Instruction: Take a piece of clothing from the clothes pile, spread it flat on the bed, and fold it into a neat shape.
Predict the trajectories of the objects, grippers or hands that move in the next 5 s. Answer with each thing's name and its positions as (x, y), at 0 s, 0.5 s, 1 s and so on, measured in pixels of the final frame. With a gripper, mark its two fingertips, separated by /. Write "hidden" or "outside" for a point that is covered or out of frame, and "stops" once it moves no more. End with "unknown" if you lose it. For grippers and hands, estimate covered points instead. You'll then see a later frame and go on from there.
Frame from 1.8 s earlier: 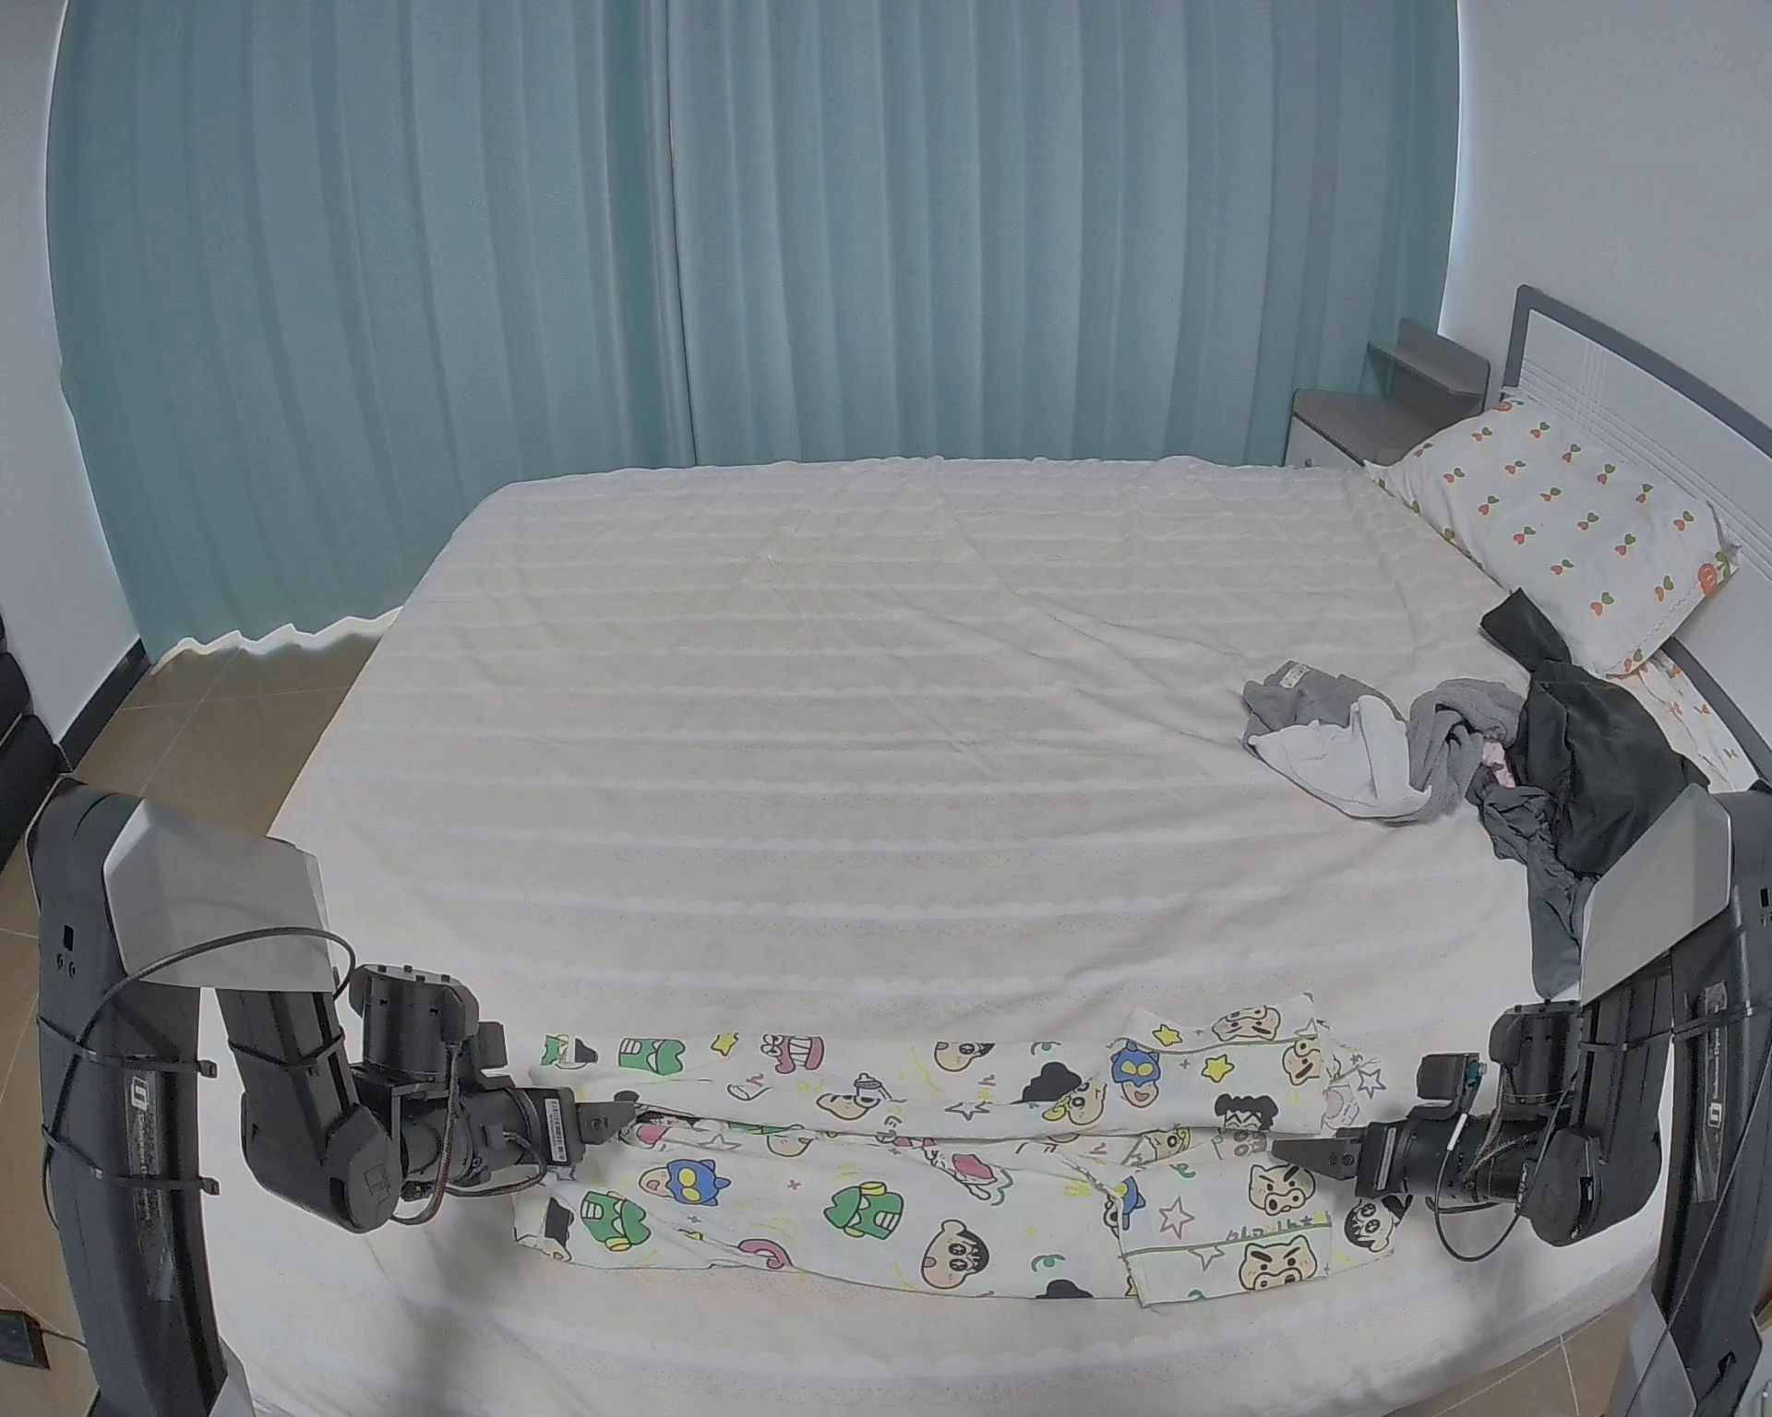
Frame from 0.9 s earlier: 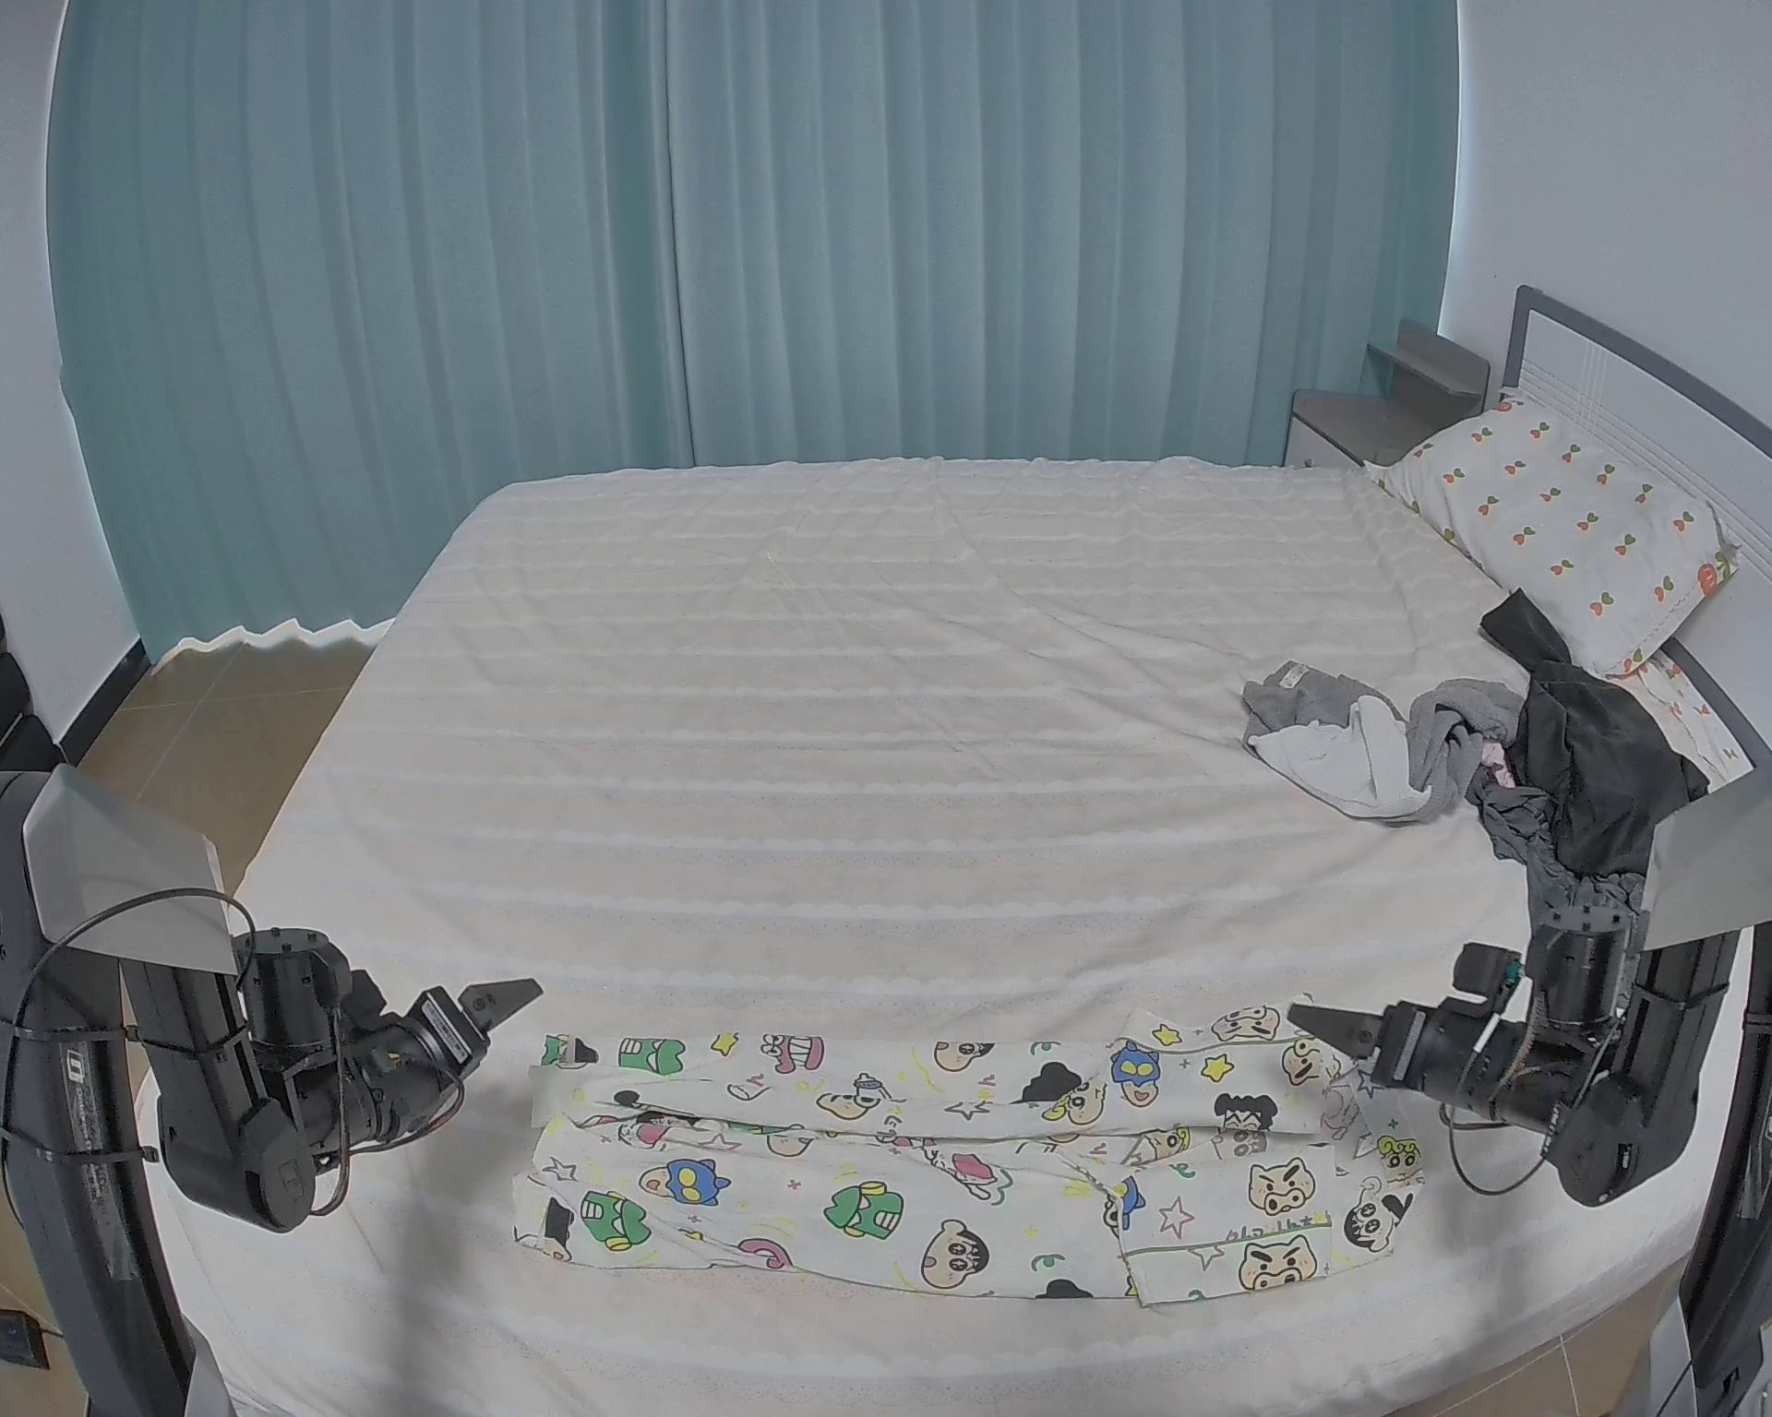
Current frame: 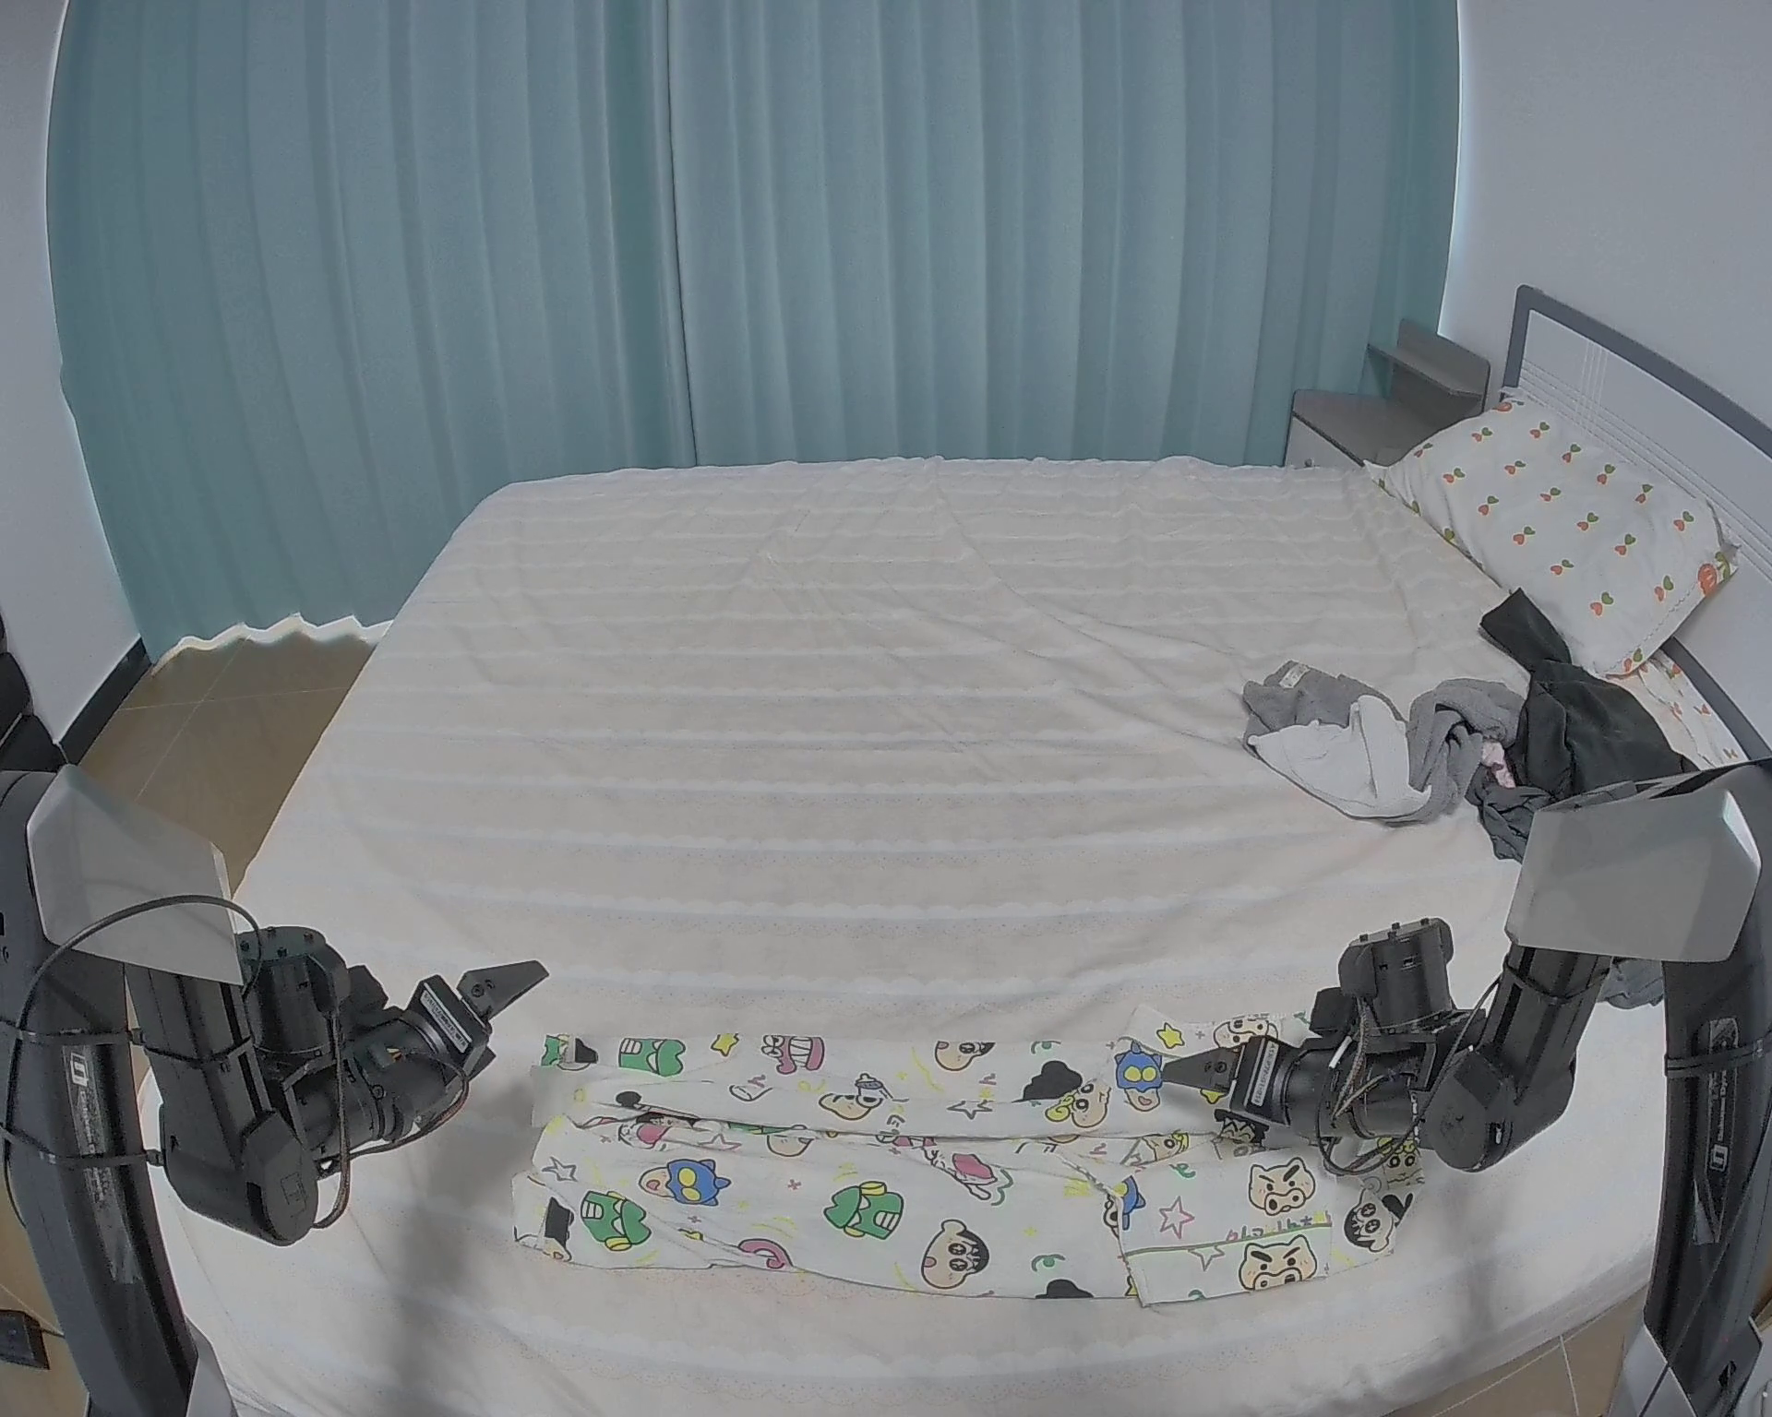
robot's left gripper: (488, 1054)/(541, 978) (509, 1042)/(580, 982) (530, 1055)/(617, 1020) (527, 1063)/(625, 1049) (578, 1060)/(582, 1060) (562, 998)/(567, 997) (563, 953)/(567, 953) (539, 1032)/(548, 1033) (477, 1053)/(580, 1067) (469, 970)/(575, 971) (531, 1032)/(643, 1056)
robot's right gripper: (1171, 1072)/(1257, 1107) (1214, 1042)/(1297, 1085) (1247, 1026)/(1308, 1077) (1246, 1058)/(1309, 1108) (1244, 1069)/(1307, 1118) stops

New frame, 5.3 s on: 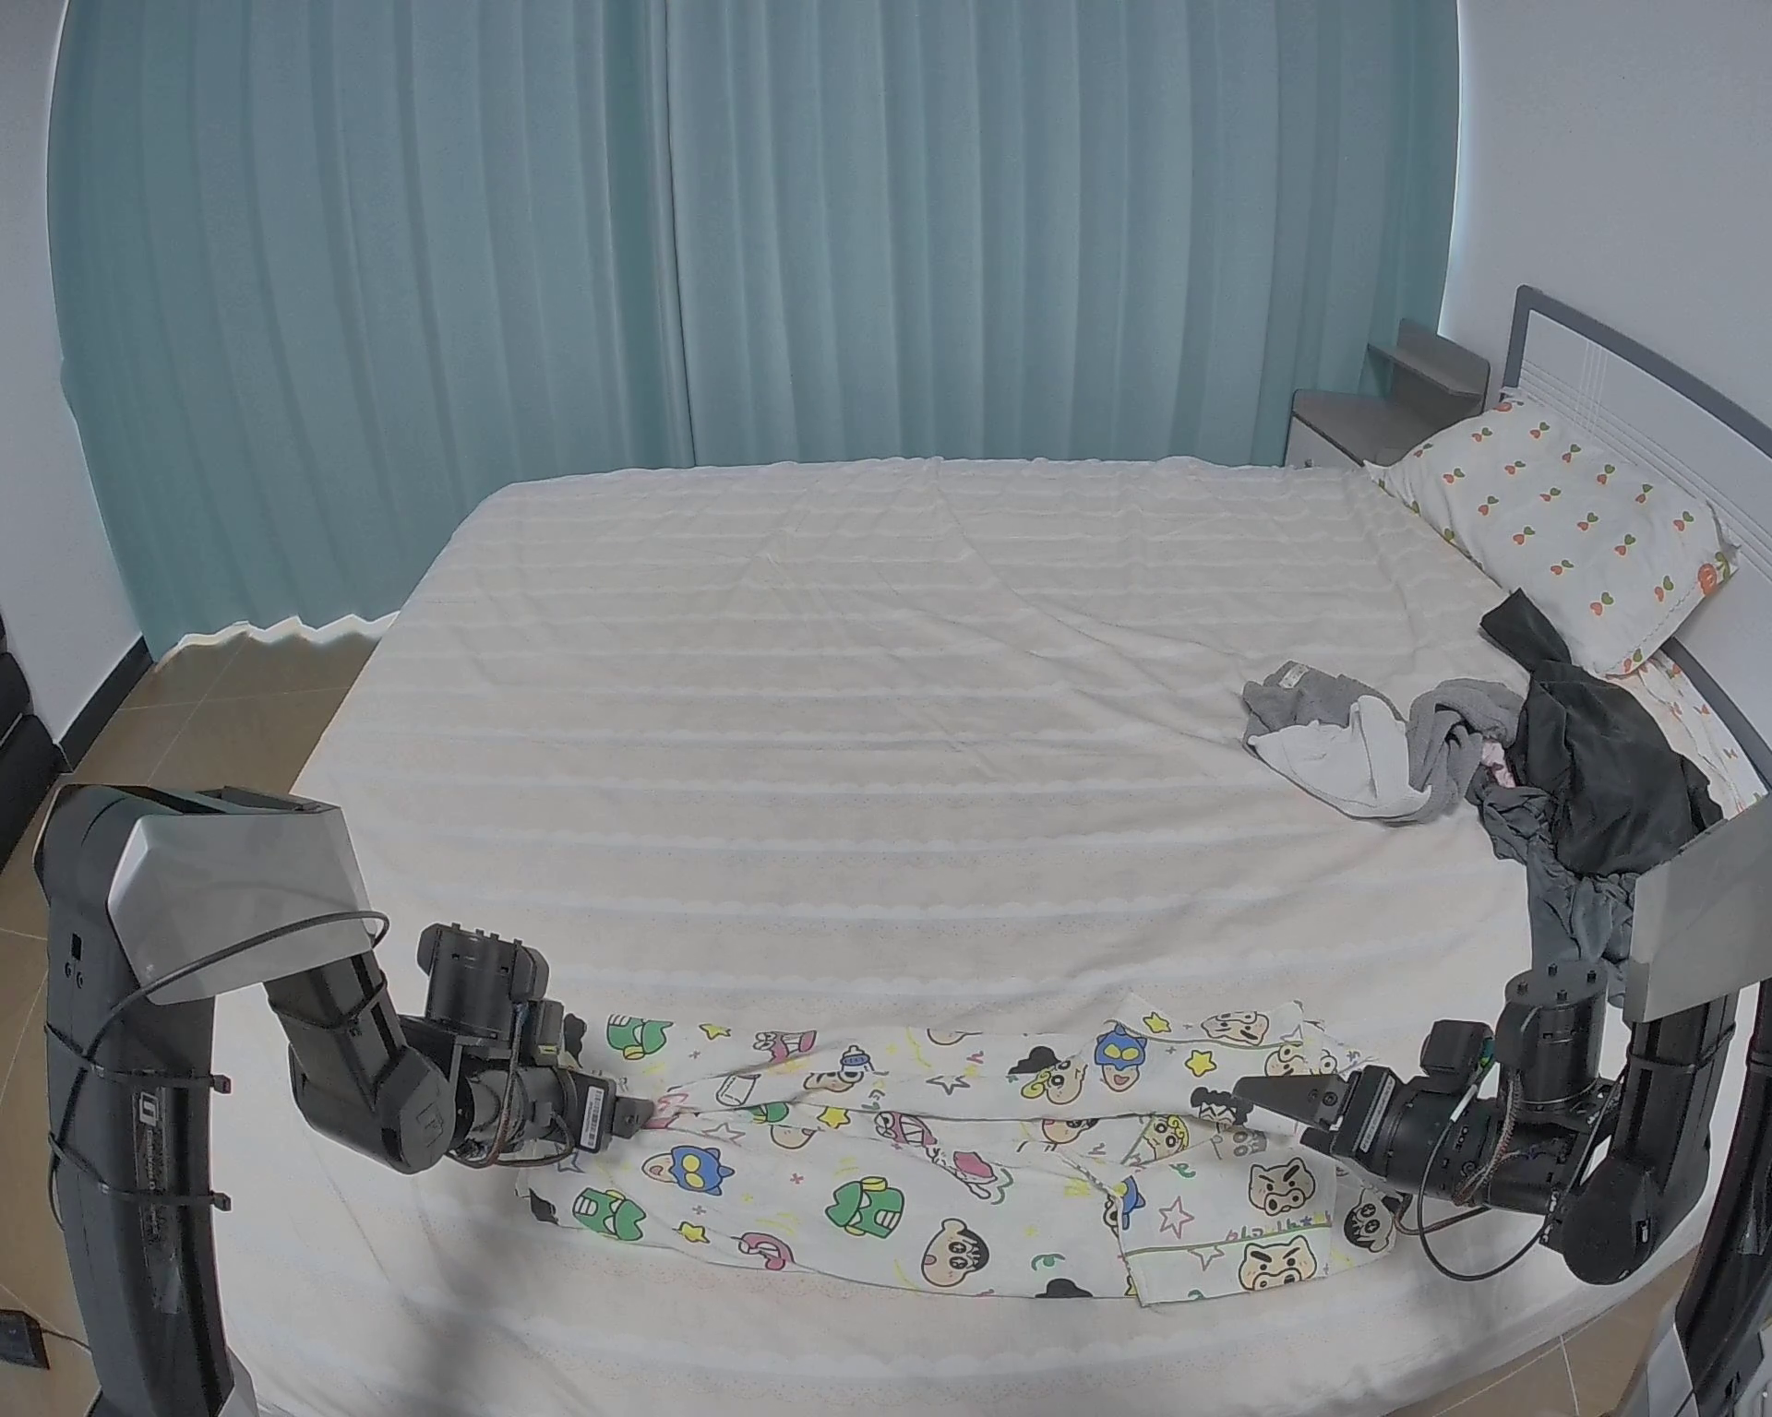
white cartoon-print shirt: (969, 1148) (969, 1148) (969, 1148) (969, 1148) (969, 1148) (969, 1150) (957, 1152) (880, 1141) (715, 1118) (574, 1097) (580, 1095)
robot's left gripper: (529, 1085)/(640, 1118) (497, 1060)/(609, 1082) (484, 1032)/(588, 1033) (531, 1072)/(638, 1086) (535, 1095)/(645, 1120) (601, 1125)/(608, 1127) (555, 1091)/(562, 1092) (465, 1044)/(472, 1044) (297, 996)/(302, 996) (177, 922)/(182, 921) (339, 947)/(345, 946)

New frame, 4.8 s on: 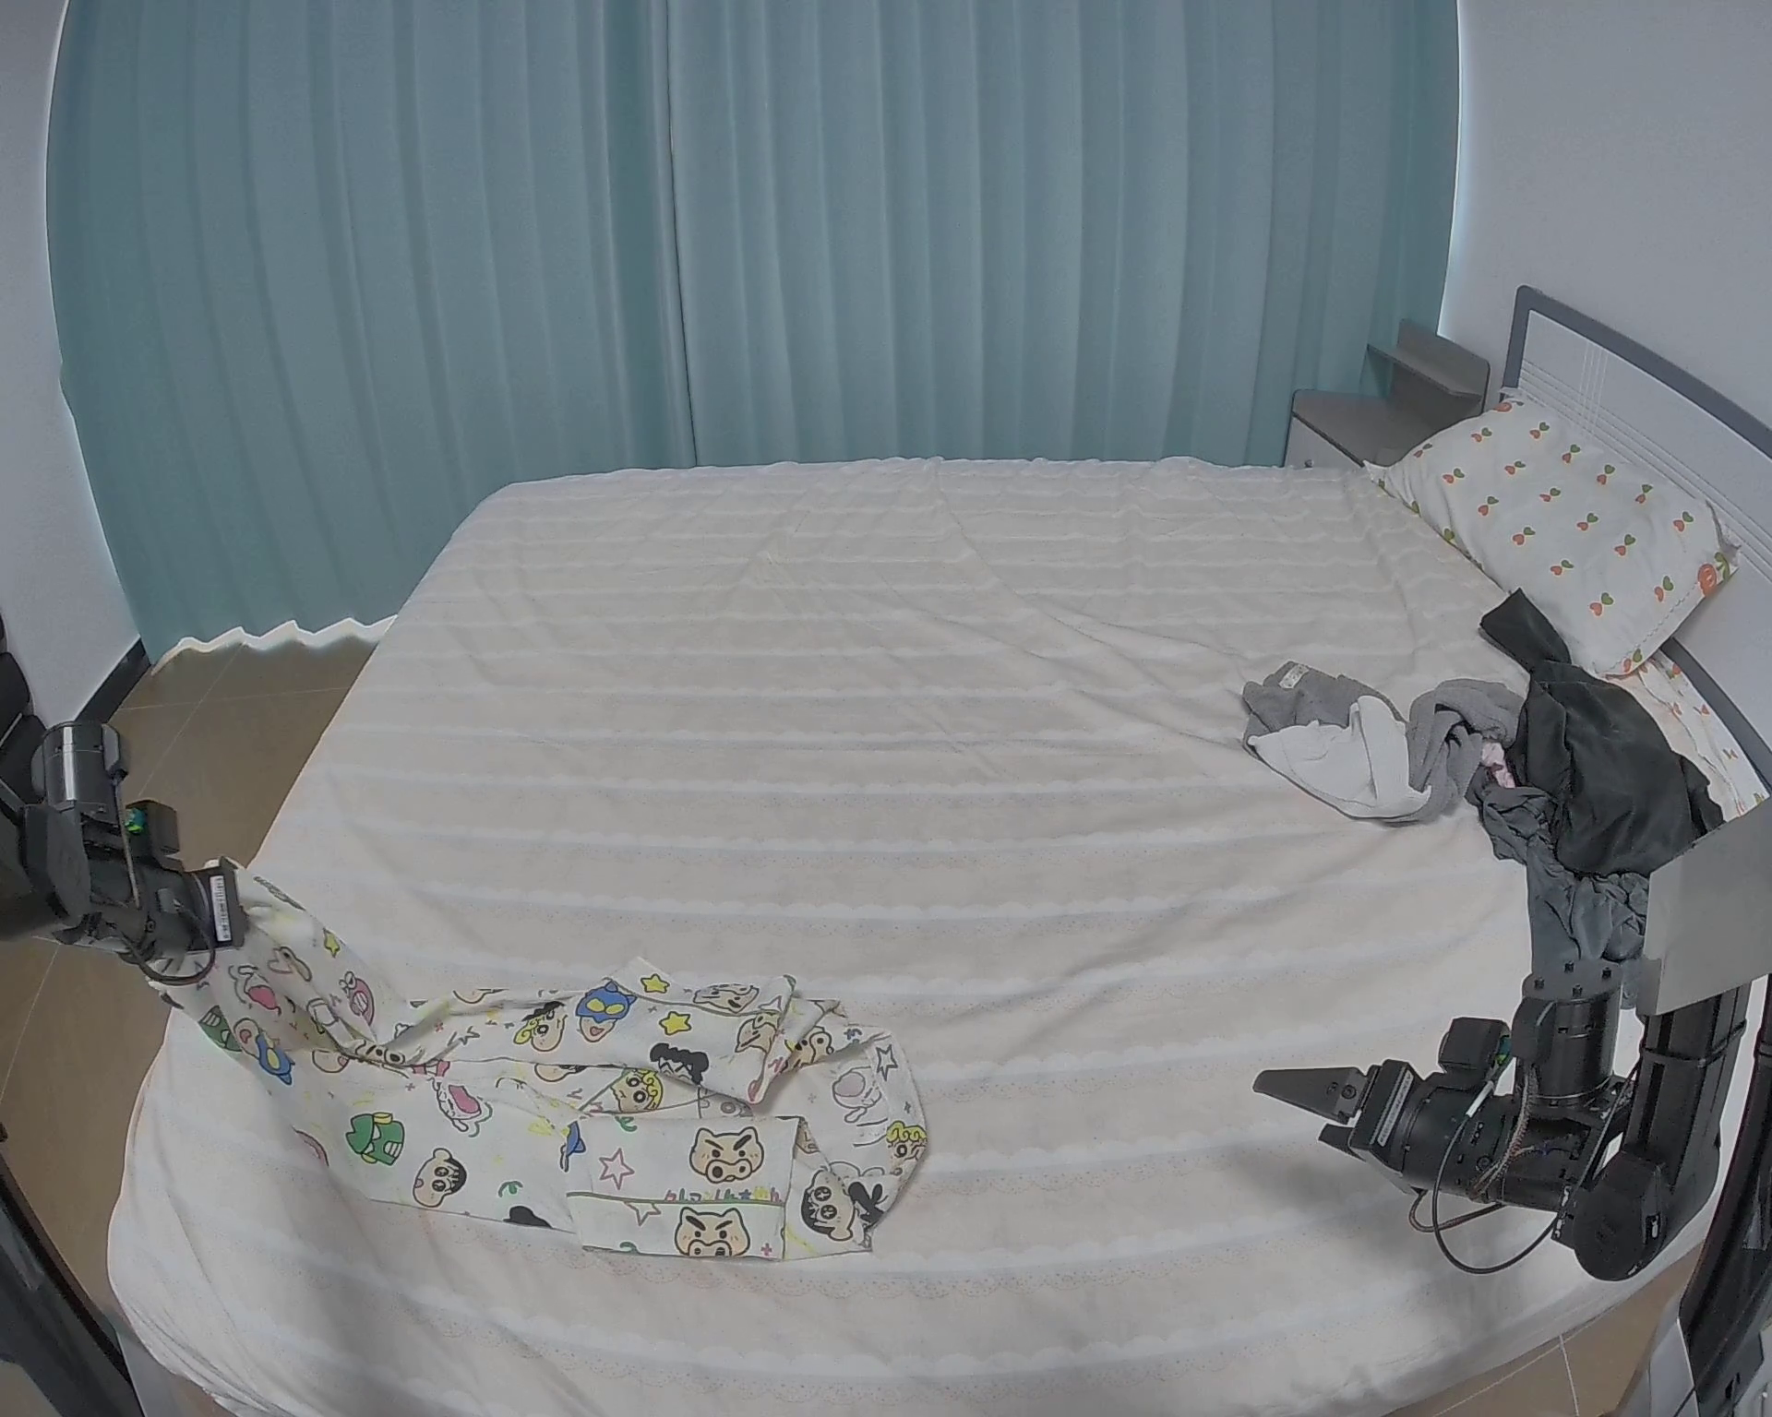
white cartoon-print shirt: (545, 1090) (631, 1101) (667, 1111) (678, 1115) (674, 1114) (670, 1113) (710, 1121) (722, 1097) (725, 1087) (773, 1090) (852, 1098)
robot's left gripper: (259, 933)/(264, 932) (502, 986)/(509, 986) (725, 1030)/(733, 1030) (732, 1053)/(874, 1022) (689, 1021)/(827, 975) (672, 1069)/(798, 1015) (659, 1104)/(784, 1055) (661, 1106)/(785, 1057) (648, 1093)/(766, 1040) (629, 1080)/(742, 1023) (611, 1081)/(713, 1020)
robot's right gripper: (1263, 1080)/(1325, 1131) (1262, 1080)/(1325, 1131) (1262, 1081)/(1325, 1132) (1262, 1082)/(1325, 1133) (1262, 1083)/(1325, 1134) (1260, 1086)/(1324, 1137) (1254, 1097)/(1320, 1146) (1254, 1098)/(1319, 1147) (1253, 1099)/(1318, 1147) (1237, 1097)/(1304, 1144) (1076, 1079)/(1157, 1110)

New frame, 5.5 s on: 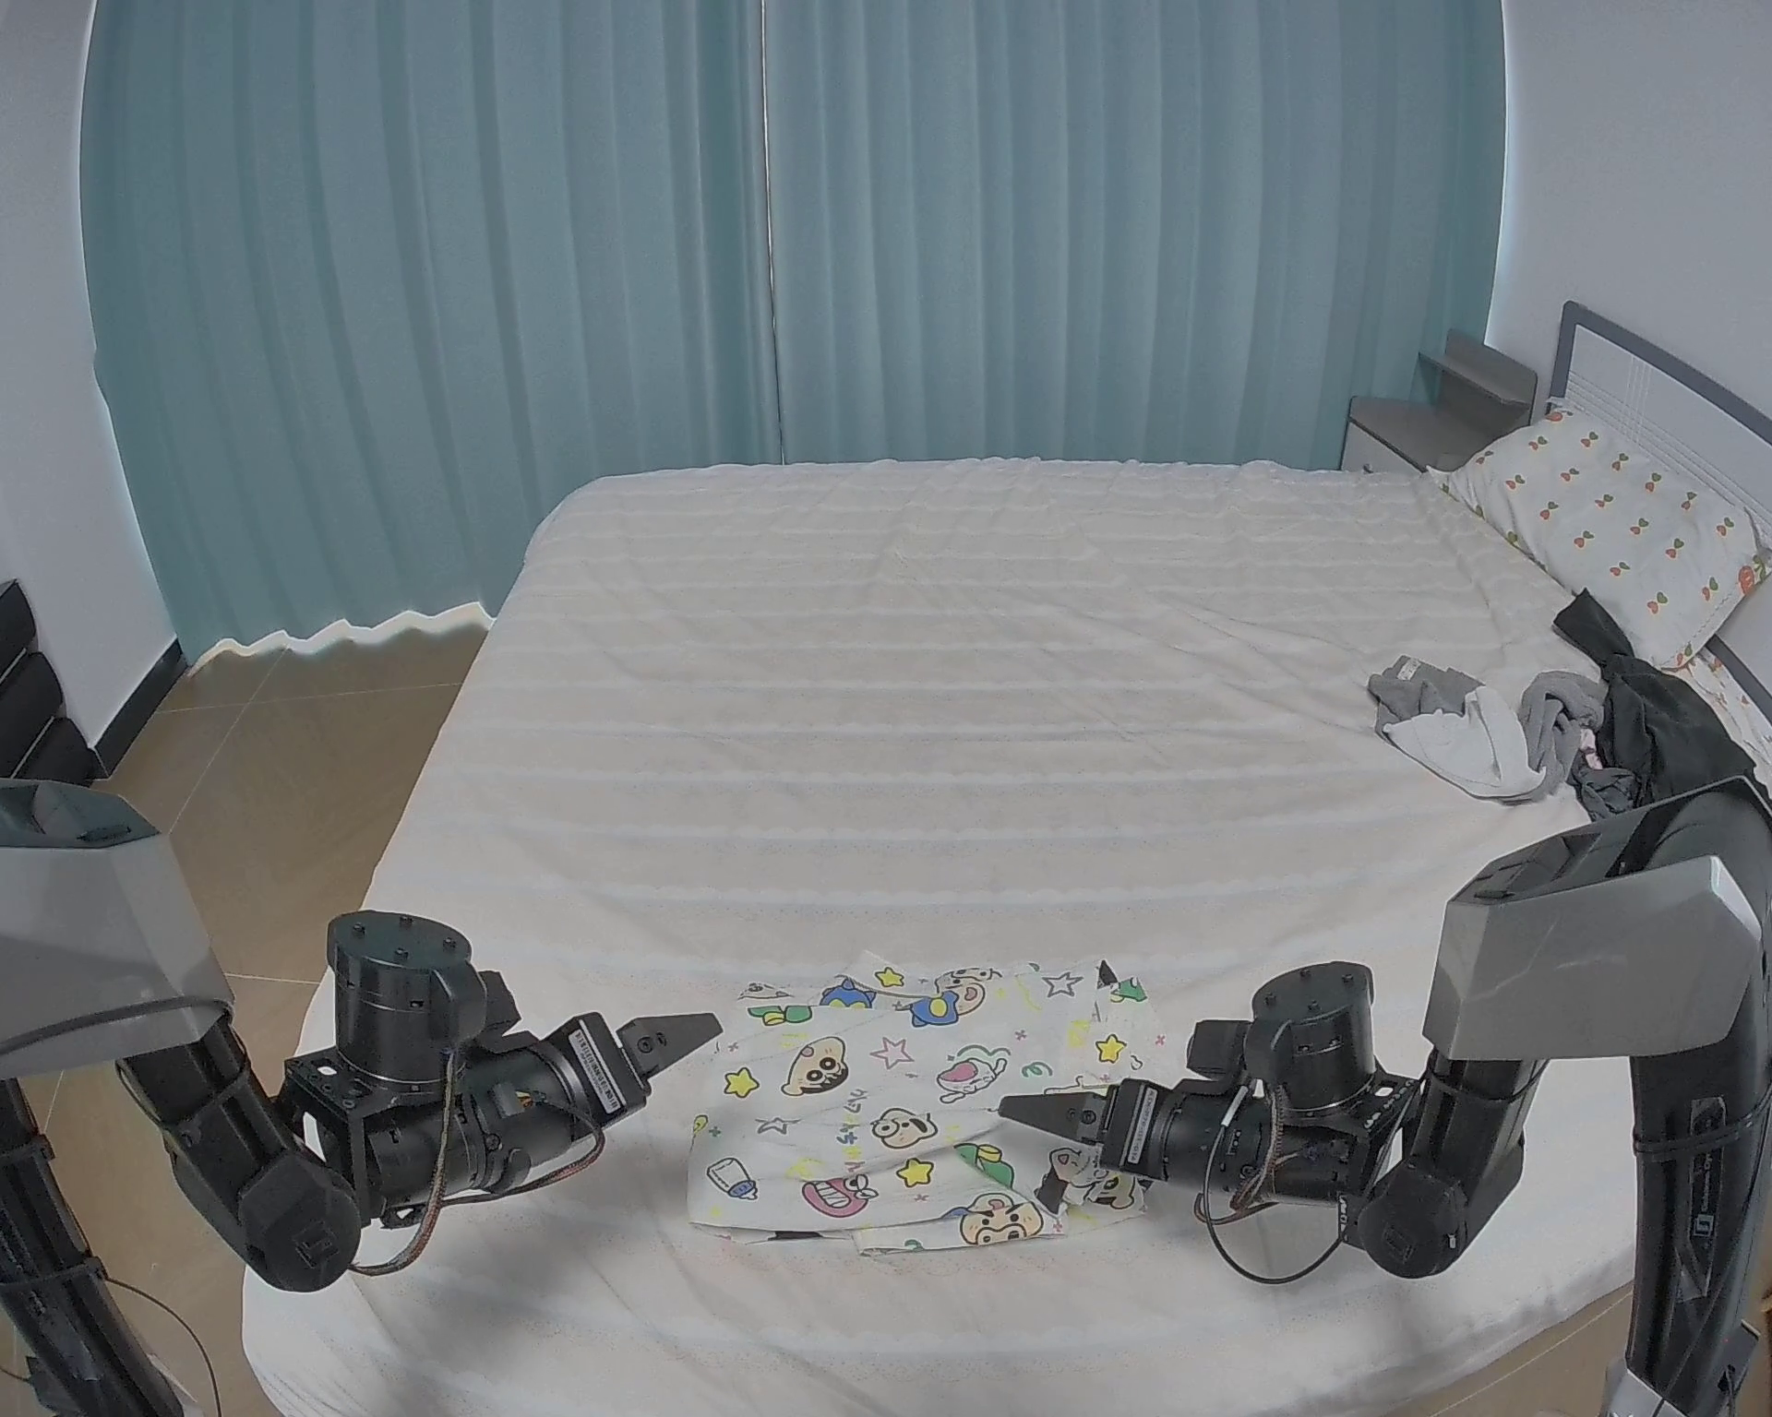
robot's left gripper: (610, 1090)/(709, 1029) (606, 1087)/(704, 1025) (606, 1087)/(704, 1025) (605, 1088)/(704, 1026) (606, 1088)/(704, 1026) (618, 1104)/(703, 1033) (621, 1127)/(700, 1054) stops
robot's right gripper: (1003, 1103)/(1091, 1130) (971, 1144)/(1069, 1165) (1027, 1149)/(1032, 1150) (1091, 1182)/(1096, 1181) (1069, 1198)/(1134, 1187) (1069, 1025)/(1169, 1031) (1026, 989)/(1120, 1010) (1013, 993)/(1090, 1010) (1073, 974)/(1079, 976) (1102, 950)/(1107, 953) (1121, 944)/(1126, 946)

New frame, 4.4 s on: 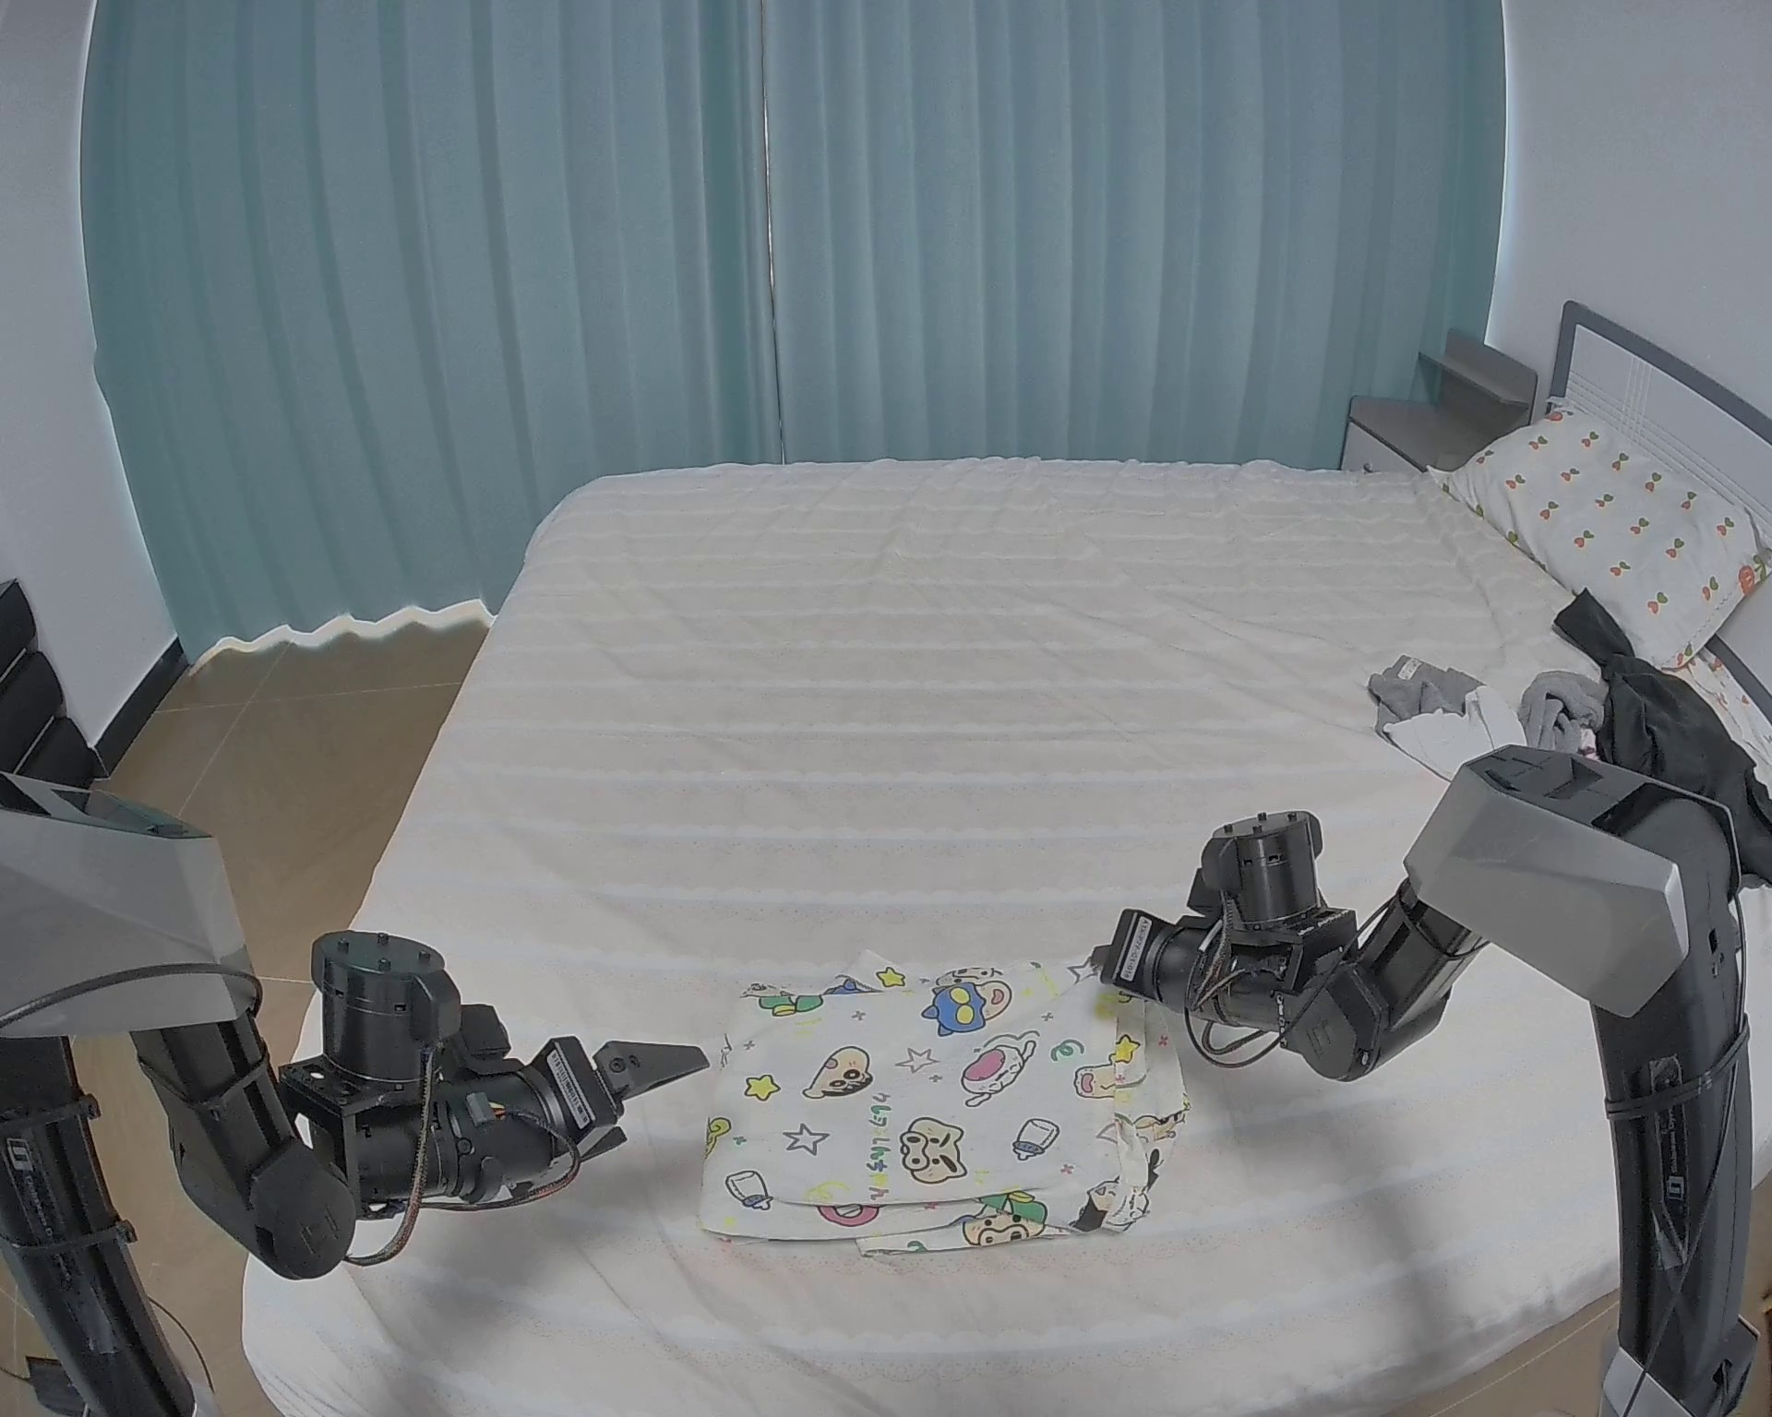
robot's left gripper: (620, 1133)/(699, 1063) (621, 1131)/(699, 1060) (619, 1117)/(699, 1047) (635, 1085)/(738, 1056) (685, 1086)/(795, 1073) (708, 1097)/(820, 1089) (714, 1097)/(826, 1089) (743, 1103)/(828, 1098) (785, 1110)/(798, 1109) (804, 1092)/(817, 1091) (838, 1089)/(852, 1088)
robot's right gripper: (1101, 952)/(1106, 954) (1118, 944)/(1123, 946) (1105, 941)/(1161, 966) (1096, 1015)/(1192, 1043) (1059, 1089)/(1164, 1107) (1050, 1090)/(1161, 1106) (1035, 1090)/(1146, 1100) (1032, 1093)/(1096, 1101) (1064, 1086)/(1071, 1088) (1067, 1062)/(1074, 1064) (1086, 1049)/(1094, 1051)

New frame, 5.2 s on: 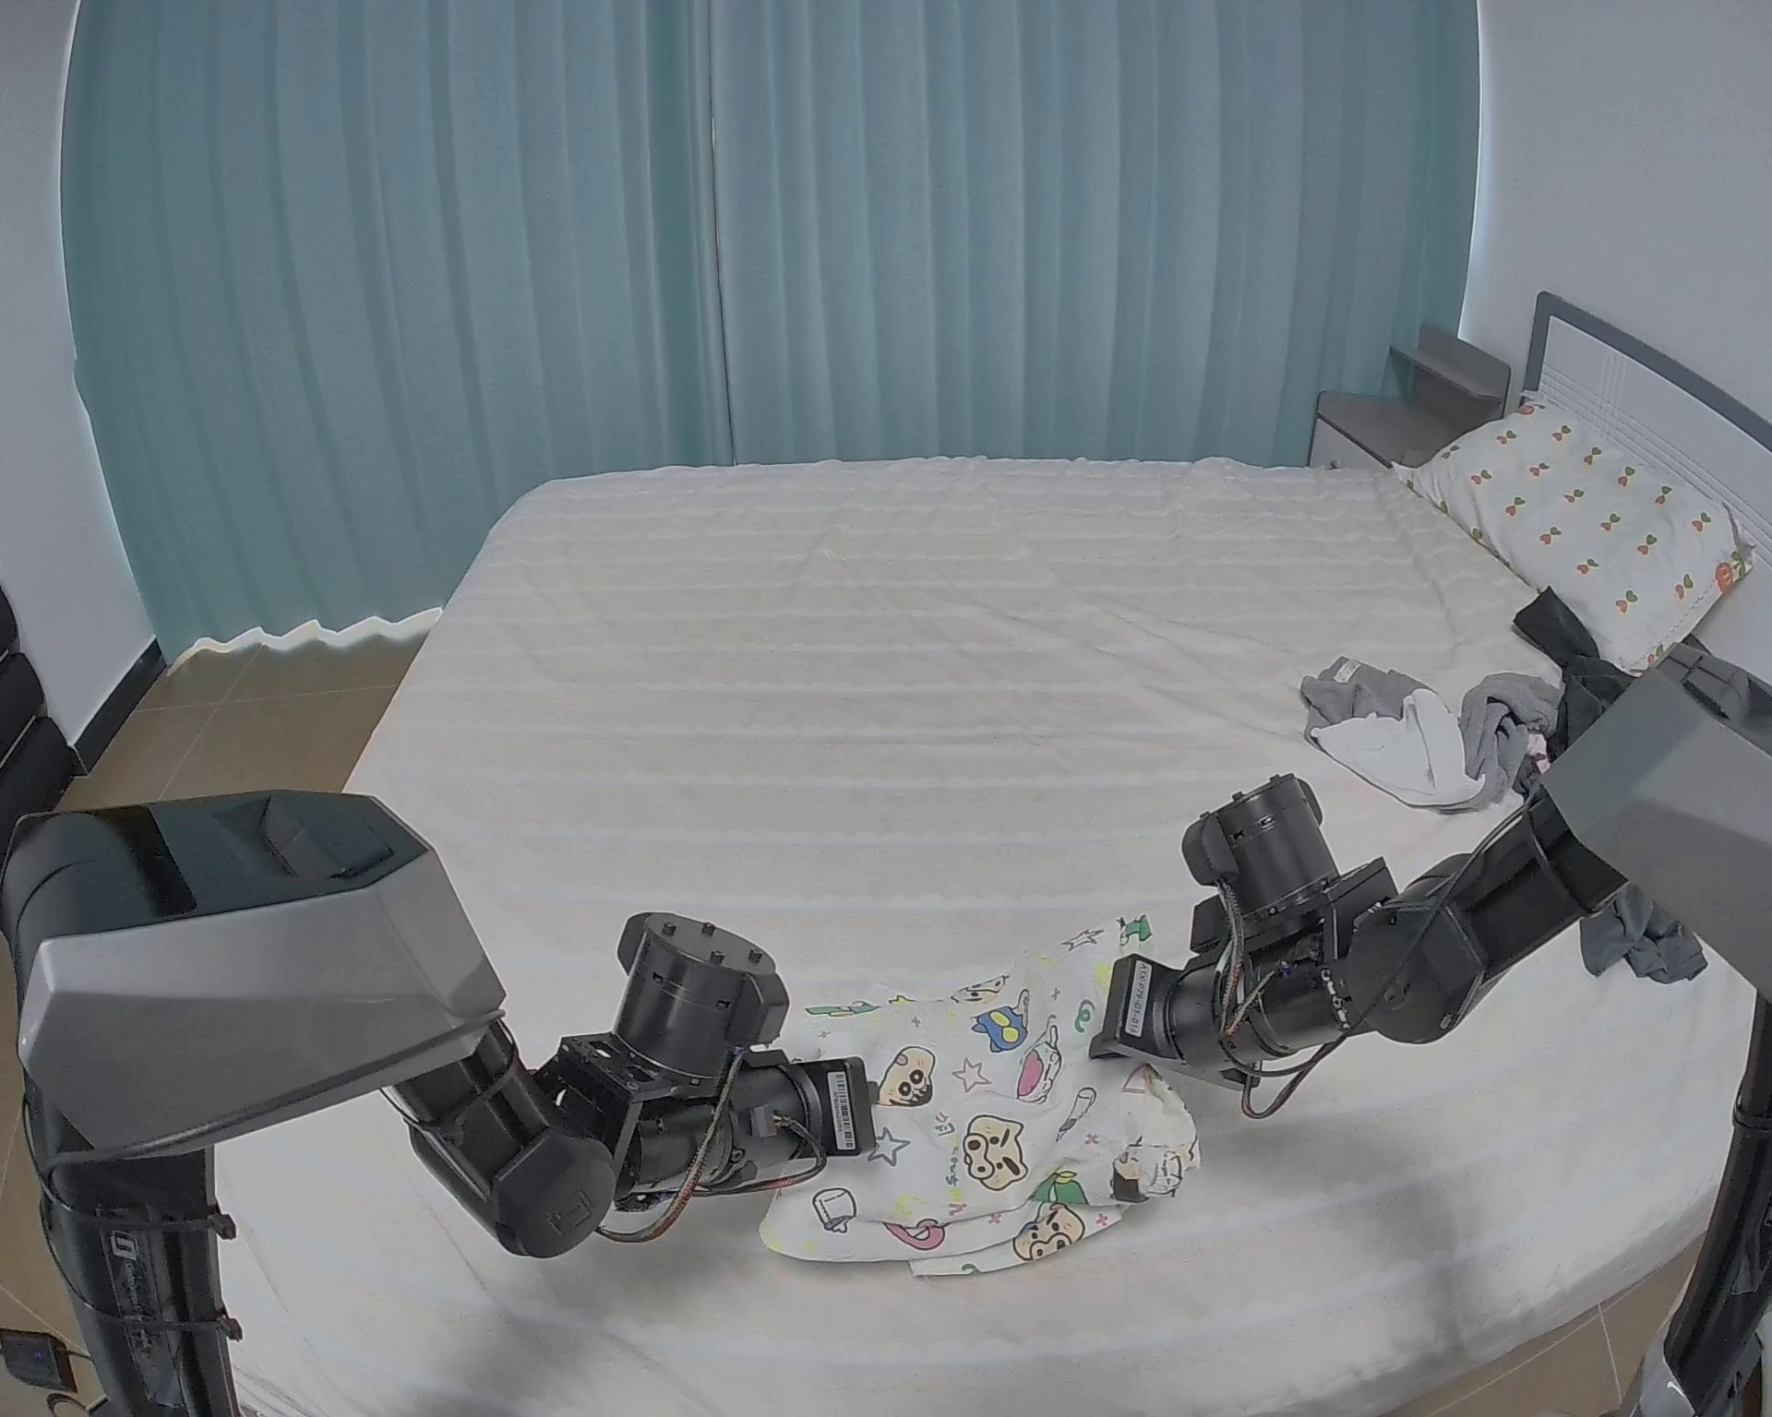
white cartoon-print shirt: (986, 1104) (1013, 1104) (1018, 1109) (1017, 1105) (1021, 1095) (1033, 1092) (1038, 1090) (1019, 1121) (1013, 1157) stops
robot's left gripper: (854, 1092)/(869, 1091) (887, 1095)/(902, 1094) (891, 1098)/(905, 1096) (891, 1098)/(906, 1096) (905, 1075)/(919, 1072) (915, 1072)/(930, 1069) (920, 1075)/(935, 1073) (887, 1096)/(901, 1094) (776, 1152)/(903, 1140) (685, 1198)/(818, 1203) (614, 1081)/(752, 1057)
robot's right gripper: (1100, 1048)/(1107, 1051) (1119, 1041)/(1127, 1043) (1121, 1042)/(1129, 1044) (1122, 1042)/(1129, 1045) (1129, 1035)/(1136, 1037) (1142, 1027)/(1150, 1030) (1144, 1031)/(1152, 1034) (1153, 1069)/(1160, 1072) (1107, 1126)/(1228, 1148) (1157, 1161)/(1281, 1170) (1277, 992)/(1399, 1014)

